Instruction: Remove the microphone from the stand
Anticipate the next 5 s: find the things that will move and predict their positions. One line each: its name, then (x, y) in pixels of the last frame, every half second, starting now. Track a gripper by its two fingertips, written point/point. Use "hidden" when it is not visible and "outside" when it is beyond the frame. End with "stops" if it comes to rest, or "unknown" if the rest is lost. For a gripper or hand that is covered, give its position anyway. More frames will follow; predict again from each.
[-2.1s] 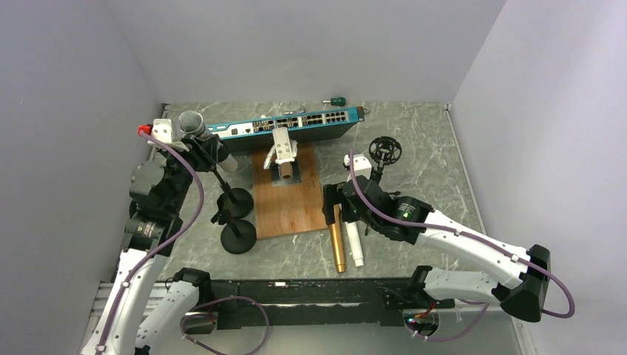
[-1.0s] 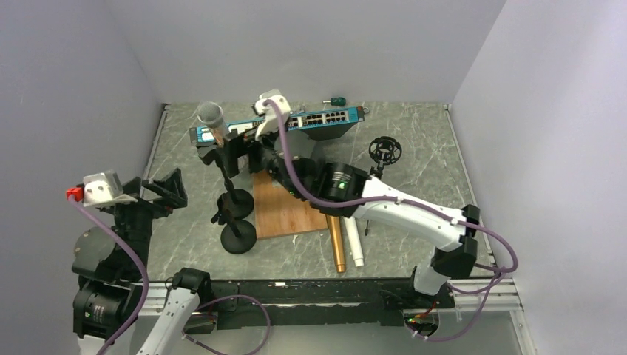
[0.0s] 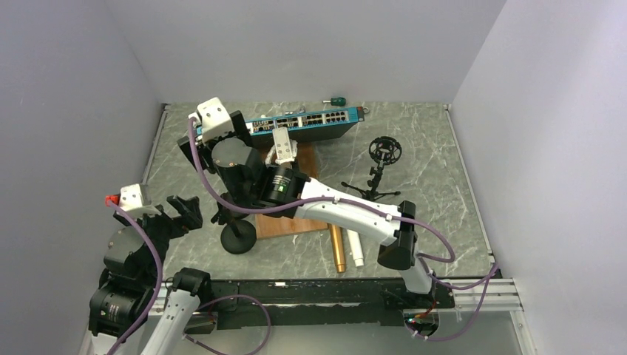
glittery microphone with silver mesh head: (218, 138) (218, 138) (224, 137) (230, 142) (229, 147) (229, 148) (232, 152) (232, 154) (234, 156) (234, 157) (232, 145)
tall black round-base stand with ring clip: (228, 184) (228, 184) (228, 184) (230, 186) (230, 191) (229, 194) (231, 195) (232, 197) stops
short black round-base stand: (234, 229) (234, 229) (234, 229) (234, 229) (235, 237) (236, 242) stops
robot's left gripper: (162, 205)/(195, 197) (163, 205)/(196, 198) (166, 203)/(199, 197) (190, 184)/(222, 184) (204, 174)/(235, 177) (209, 170)/(229, 173) (220, 176)/(220, 176) (199, 169)/(231, 173) (204, 170)/(234, 176) (216, 171)/(240, 180) (222, 176)/(232, 179)
robot's right gripper: (196, 140)/(227, 124) (200, 138)/(228, 124) (212, 135)/(224, 128) (216, 139)/(227, 131) (219, 140)/(228, 131) (217, 143)/(226, 134) (220, 146)/(229, 138) (220, 150)/(227, 141) (226, 150)/(230, 141) (223, 153)/(227, 144) (223, 141)/(227, 133)

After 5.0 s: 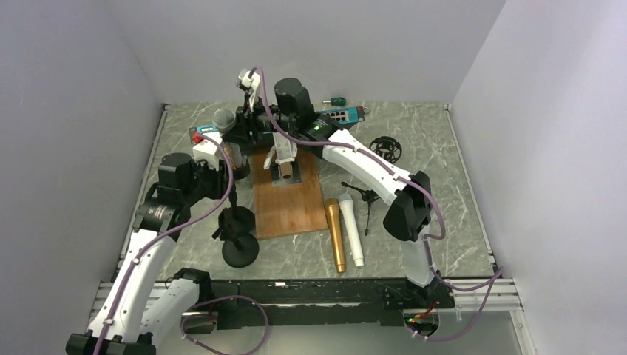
glittery microphone with silver mesh head: (232, 143) (233, 130) (244, 132) (218, 131) (219, 130) (221, 131) (224, 130) (222, 123) (221, 123) (211, 110) (208, 109)
tall black round-base stand with ring clip: (234, 199) (230, 198) (235, 200) (232, 193) (231, 188) (231, 188) (232, 188) (232, 189) (232, 190) (227, 181) (227, 182)
robot's left gripper: (222, 176)/(232, 179) (215, 169)/(228, 172) (224, 169)/(237, 174) (214, 171)/(228, 174) (215, 167)/(229, 171) (214, 167)/(228, 170) (215, 181)/(235, 186) (211, 180)/(239, 188) (203, 167)/(234, 175) (219, 172)/(219, 172) (196, 170)/(227, 176)
robot's right gripper: (222, 138)/(227, 129) (230, 120)/(239, 114) (243, 125)/(252, 119) (210, 126)/(219, 116) (214, 127)/(223, 116) (210, 128)/(218, 117) (216, 127)/(224, 115) (214, 121)/(223, 108) (214, 121)/(223, 109) (208, 112)/(217, 100) (198, 117)/(207, 104)

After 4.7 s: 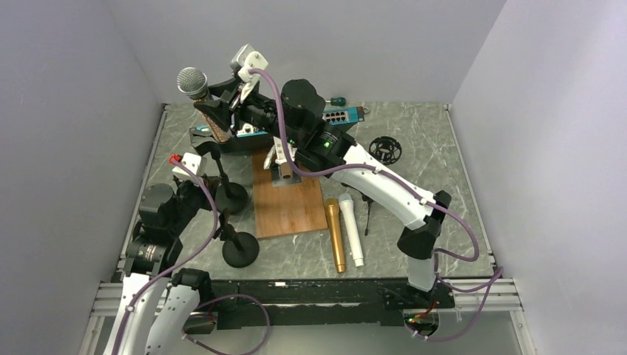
glittery microphone with silver mesh head: (204, 104) (211, 112) (218, 119) (221, 123) (225, 122) (226, 123) (208, 127) (181, 129) (193, 129) (202, 133) (201, 138)
tall black round-base stand with ring clip: (223, 179) (230, 184) (236, 189) (237, 191) (239, 191) (239, 192) (230, 195) (213, 199) (219, 197) (224, 196) (226, 198)
robot's left gripper: (219, 178)/(219, 178) (186, 161)/(220, 167) (189, 150)/(224, 162) (199, 154)/(231, 168) (217, 155)/(244, 174) (226, 155)/(240, 164) (203, 164)/(220, 169) (185, 170)/(202, 169) (196, 164)/(213, 167) (200, 168)/(217, 171) (201, 173)/(218, 174)
robot's right gripper: (196, 102)/(205, 90) (198, 121)/(206, 109) (212, 118)/(217, 106) (223, 122)/(224, 109) (225, 121)/(226, 109) (225, 121)/(226, 109) (210, 122)/(214, 112) (189, 113)/(189, 112) (200, 133)/(225, 108) (183, 134)/(206, 112) (186, 133)/(197, 123)

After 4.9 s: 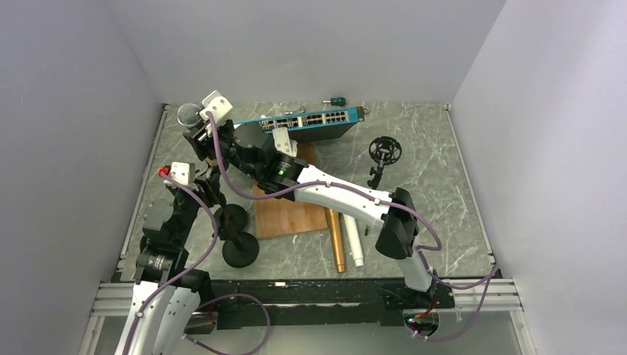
glittery microphone with silver mesh head: (201, 135) (202, 145) (202, 145) (208, 143) (211, 141) (212, 139) (210, 131) (230, 110) (315, 164) (340, 244) (365, 238)
robot's left gripper: (201, 171)/(218, 173) (205, 182)/(220, 182) (203, 182)/(219, 181) (195, 183)/(224, 181) (197, 175)/(227, 176) (202, 183)/(230, 187) (215, 181)/(222, 183) (207, 182)/(223, 185) (194, 184)/(225, 188) (205, 178)/(235, 184) (207, 178)/(236, 187)
robot's right gripper: (185, 134)/(200, 120) (186, 143)/(196, 132) (185, 143)/(194, 132) (190, 143)/(199, 131) (194, 141)/(202, 130) (194, 141)/(203, 130) (193, 136)/(202, 126) (206, 96)/(219, 87) (320, 161)/(330, 153) (325, 234)/(335, 230) (355, 211)/(367, 209)

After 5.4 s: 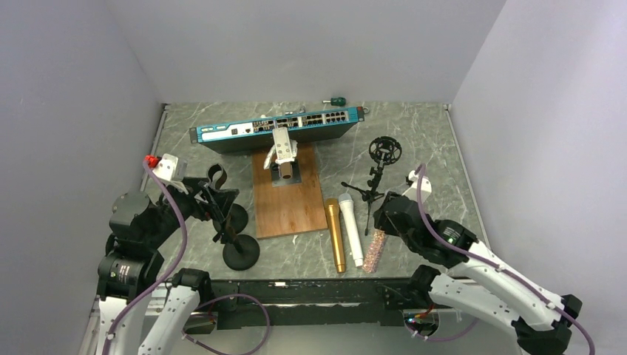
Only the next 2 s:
robot's left gripper: (209, 179)/(237, 189) (205, 183)/(234, 192) (204, 190)/(232, 199) stops
robot's right gripper: (376, 213)/(388, 216) (392, 210)/(402, 216) (387, 217)/(397, 223) (381, 209)/(405, 224) (386, 202)/(412, 216)

